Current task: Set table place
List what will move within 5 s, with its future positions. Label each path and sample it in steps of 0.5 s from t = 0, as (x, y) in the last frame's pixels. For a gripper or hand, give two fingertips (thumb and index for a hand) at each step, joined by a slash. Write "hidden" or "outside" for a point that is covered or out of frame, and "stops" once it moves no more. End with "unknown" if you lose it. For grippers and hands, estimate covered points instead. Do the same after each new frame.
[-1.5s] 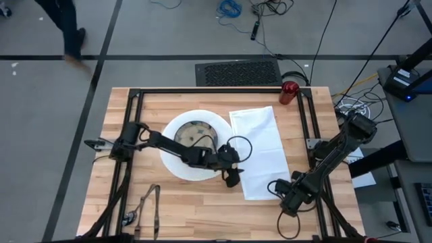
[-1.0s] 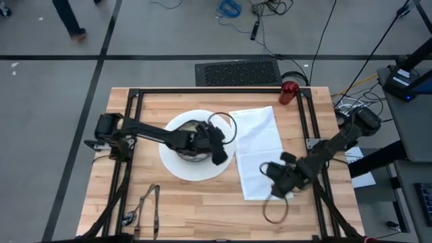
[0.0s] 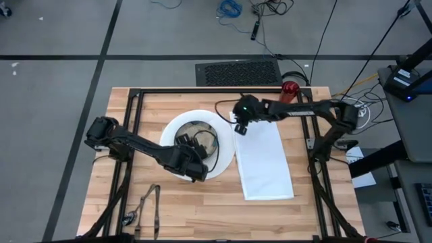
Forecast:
robot's left gripper: (196, 145)/(200, 154) (188, 151)/(192, 159) stops
robot's right gripper: (235, 119)/(236, 115) (233, 117)/(234, 114) (232, 119)/(233, 117) (233, 118)/(233, 117) (232, 117)/(233, 115) (232, 115)/(232, 113) (232, 112)/(232, 112) (230, 109)/(230, 109) (228, 108)/(228, 108) (229, 111)/(230, 108) (249, 106)/(252, 103)

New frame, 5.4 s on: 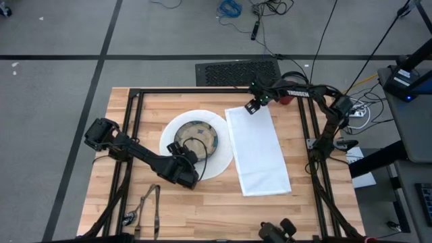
robot's left gripper: (189, 150)/(193, 158) (195, 152)/(199, 159) (199, 152)/(203, 160) (201, 153)/(206, 160) (202, 152)/(207, 159) (202, 152)/(207, 159) (203, 151)/(208, 159) (203, 150)/(208, 158) (206, 150)/(211, 157) (219, 123)/(223, 128) (219, 112)/(223, 116)
robot's right gripper: (253, 106)/(257, 103) (253, 106)/(257, 103) (255, 107)/(259, 105) (254, 111)/(258, 109) (253, 112)/(255, 109) (260, 106)/(263, 105) (260, 104)/(266, 102) (260, 106)/(266, 104) (261, 107)/(262, 106) (261, 100)/(262, 99) (268, 109)/(268, 108)

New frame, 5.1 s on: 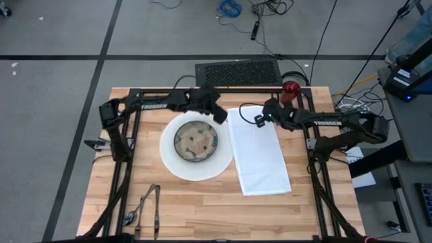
robot's left gripper: (219, 108)/(224, 112) (222, 101)/(227, 104) (223, 108)/(227, 111) stops
robot's right gripper: (265, 109)/(266, 109) (263, 104)/(268, 103) (264, 105)/(270, 104) (261, 107)/(267, 106) (263, 109)/(269, 108) (264, 105)/(270, 103) (262, 106)/(268, 105) (262, 104)/(268, 103) (261, 106)/(265, 105) (257, 103)/(257, 103) (246, 111)/(246, 111)

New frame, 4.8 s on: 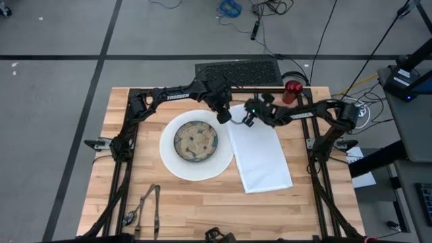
white cloth napkin: (258, 147) (258, 147) (258, 147) (258, 147) (258, 147) (258, 147) (258, 146) (256, 140) (256, 130) (257, 119) (259, 128)
human hand: outside outside outside (216, 242)/(222, 235) (214, 242)/(220, 236) (211, 242)/(218, 236) (208, 242)/(214, 236) (210, 239)/(215, 231) (213, 237)/(219, 228) (206, 235)/(215, 226) outside
robot's left gripper: (224, 110)/(227, 116) (228, 102)/(229, 109) (237, 105)/(236, 112) (237, 105)/(235, 112) (235, 105)/(234, 112) (230, 106)/(229, 113) (228, 107)/(228, 107) (228, 101)/(227, 101) (234, 89)/(234, 89) (234, 83)/(234, 83) (237, 101)/(237, 101)
robot's right gripper: (251, 105)/(251, 105) (243, 119)/(243, 119) (242, 121)/(242, 121) (243, 121)/(243, 121) (250, 115)/(250, 115) (251, 114)/(251, 114) (251, 113)/(251, 113) (259, 102)/(259, 102) (270, 87)/(270, 87) (271, 79)/(271, 79) (271, 94)/(271, 94)

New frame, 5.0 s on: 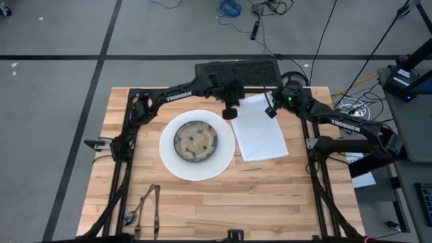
white cloth napkin: (259, 128) (261, 134) (261, 136) (261, 138) stops
robot's left gripper: (237, 101)/(237, 101) (244, 116)/(244, 116) (246, 132)/(246, 132) (247, 136)/(247, 136) (249, 140)/(249, 140) (249, 141)/(249, 141) (247, 146)/(247, 146) (249, 145)/(249, 149) (247, 139)/(247, 143) (247, 136)/(247, 140) (245, 136)/(245, 142)
robot's right gripper: (271, 94)/(271, 94) (276, 110)/(276, 110) (278, 122)/(278, 122) (278, 127)/(278, 127) (281, 130)/(281, 130) (280, 134)/(280, 134) (277, 135)/(279, 134) (275, 136)/(281, 132) (274, 133)/(279, 130) (272, 133)/(277, 130) (274, 138)/(279, 135)

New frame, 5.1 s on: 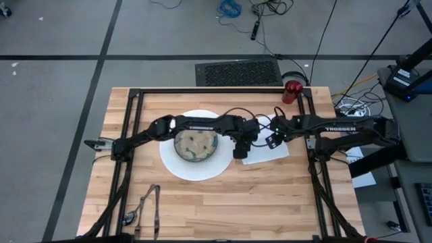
white cloth napkin: (262, 140) (267, 148) (269, 152) (270, 153) (271, 152) (268, 150) (265, 148) (268, 149) stops
robot's left gripper: (245, 138)/(245, 144) (251, 152)/(251, 158) (249, 141)/(248, 147) (246, 141)/(246, 147) (246, 154)/(245, 160) (249, 143)/(249, 149) (250, 136)/(250, 142) (253, 146)/(254, 152) (257, 145)/(257, 151) (253, 146)/(253, 152) (246, 143)/(246, 149)
robot's right gripper: (273, 140)/(278, 137) (272, 147)/(277, 144) (273, 147)/(279, 145) (276, 155)/(282, 154) (276, 143)/(282, 142) (275, 135)/(281, 132) (281, 145)/(287, 144) (275, 139)/(281, 137) (274, 134)/(280, 131) (268, 136)/(274, 134) (270, 133)/(276, 131)

